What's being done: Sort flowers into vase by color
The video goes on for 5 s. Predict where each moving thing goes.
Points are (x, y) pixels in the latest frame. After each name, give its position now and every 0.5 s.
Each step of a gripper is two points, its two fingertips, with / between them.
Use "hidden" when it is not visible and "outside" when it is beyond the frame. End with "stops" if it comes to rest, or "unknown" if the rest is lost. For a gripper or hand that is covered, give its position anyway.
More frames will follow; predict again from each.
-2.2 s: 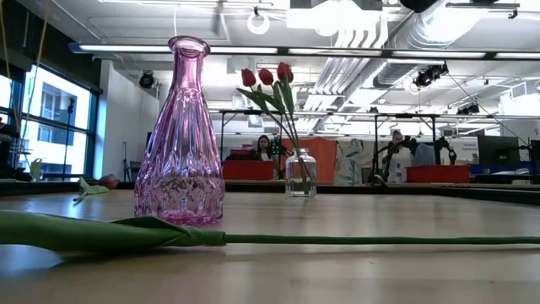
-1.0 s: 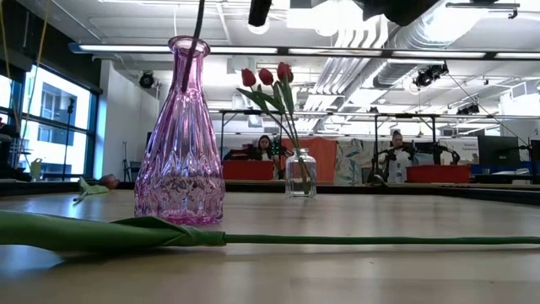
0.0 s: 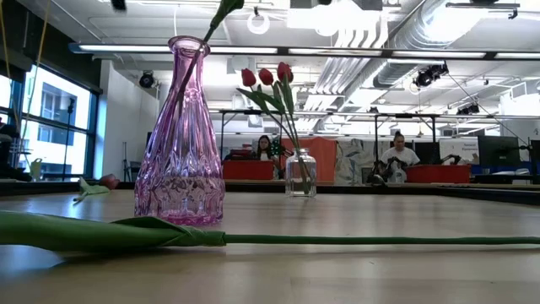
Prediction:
pink tulip with green stem: (94, 188) (94, 188) (97, 186) (130, 154) hidden hidden (181, 6) (182, 19) (184, 38) (182, 61) (180, 84)
robot's left gripper: outside (95, 139)/(118, 137) (77, 186)/(103, 184) (113, 184)/(115, 183) (184, 11)/(184, 11) outside outside outside outside outside outside
robot's right gripper: outside outside outside outside/(310, 4) outside outside outside/(347, 0) outside/(349, 5) stops

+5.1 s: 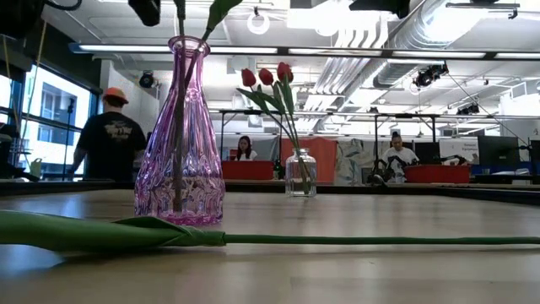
tulip with green stem: (181, 236) (181, 236) (181, 236) (181, 236) (181, 236) (181, 236) (181, 236) (180, 236) (93, 54) hidden hidden
robot's left gripper: outside outside outside outside (109, 3)/outside (73, 13)/outside (71, 13)/outside (78, 14)/outside outside outside outside
robot's right gripper: outside/(350, 7) outside/(350, 7) outside/(349, 5) outside/(418, 22) outside (196, 45)/(249, 143) (150, 246)/(214, 238) (179, 259)/(197, 252) (239, 124)/(239, 125) outside outside

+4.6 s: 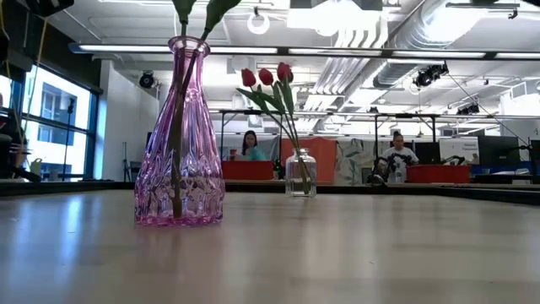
tulip with green stem: hidden hidden hidden (190, 13) (193, 26) (193, 57) (192, 88) (192, 95) stops
robot's left gripper: outside outside outside outside outside outside outside outside outside (134, 55)/(134, 55) (140, 73)/(140, 73)
robot's right gripper: outside outside outside outside outside outside outside outside outside outside (399, 21)/(399, 21)

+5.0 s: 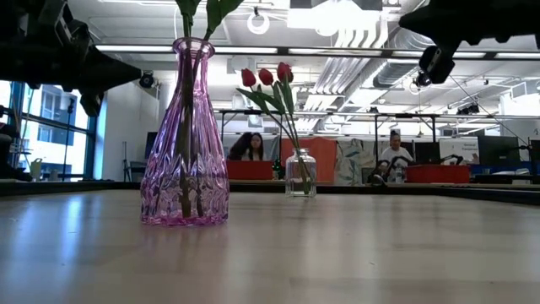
robot's right gripper: (399, 21)/(399, 21) (407, 47)/(407, 47) (410, 67)/(410, 67) (420, 74)/(420, 74) (442, 55)/(442, 55) (442, 61)/(442, 61) stops

